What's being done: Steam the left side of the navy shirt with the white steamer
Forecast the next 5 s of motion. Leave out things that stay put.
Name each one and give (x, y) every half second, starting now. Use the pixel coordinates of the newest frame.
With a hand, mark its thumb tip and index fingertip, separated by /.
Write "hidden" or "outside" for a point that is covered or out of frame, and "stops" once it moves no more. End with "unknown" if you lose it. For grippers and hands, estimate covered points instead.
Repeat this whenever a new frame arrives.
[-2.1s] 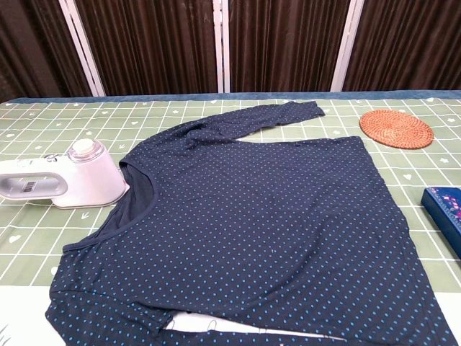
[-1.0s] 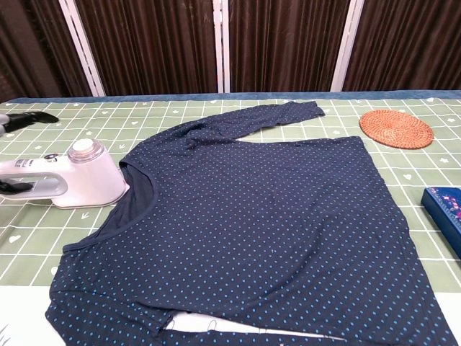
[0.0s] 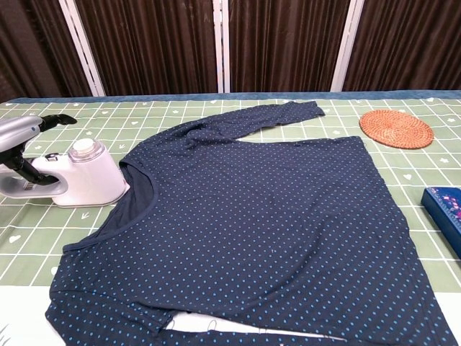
white handheld steamer: (69, 177) (66, 172) (69, 163) (103, 154) (172, 170) (212, 196) (230, 220) (229, 232) (206, 223) (175, 209) (188, 223)
left robot hand: (58, 180)/(77, 122) (55, 175)/(72, 123) (57, 167)/(62, 141) (90, 156)/(98, 130) (157, 168)/(168, 142) (194, 191)/(207, 167) (210, 212)/(225, 188) (209, 223)/(226, 199) (185, 214)/(203, 190) (155, 201)/(172, 179) (168, 216)/(186, 193)

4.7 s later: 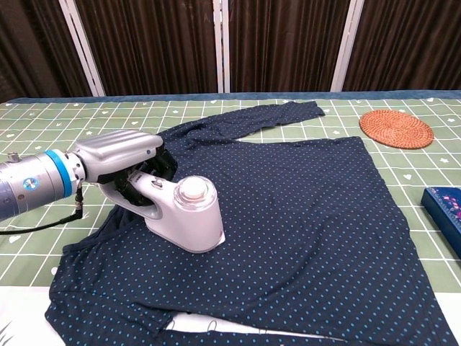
white handheld steamer: (171, 210) (200, 231) (233, 251) (213, 240) (177, 218) (183, 240) (189, 258) (161, 241) (145, 238) (154, 259) (151, 265)
left robot hand: (153, 203)/(170, 181) (179, 224)/(196, 201) (210, 239)/(229, 215) (193, 231)/(210, 207) (158, 210)/(175, 187) (161, 231)/(180, 206) (164, 247)/(184, 223) (138, 232)/(158, 208) (121, 231)/(142, 207) (127, 250)/(151, 225) (123, 254)/(148, 229)

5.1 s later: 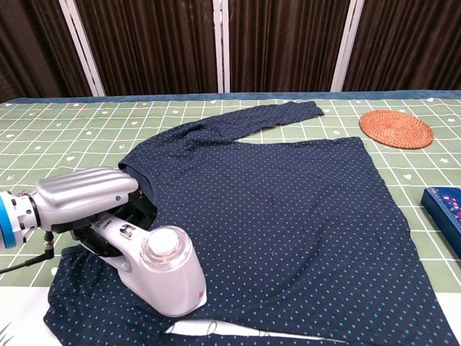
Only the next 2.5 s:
white handheld steamer: (150, 265) (125, 245) (98, 208) (77, 172) (72, 172) (70, 174)
left robot hand: (122, 254)/(147, 229) (99, 237)/(121, 213) (77, 205)/(94, 180) (62, 172)/(73, 148) (55, 180)/(76, 138) (52, 190)/(86, 121)

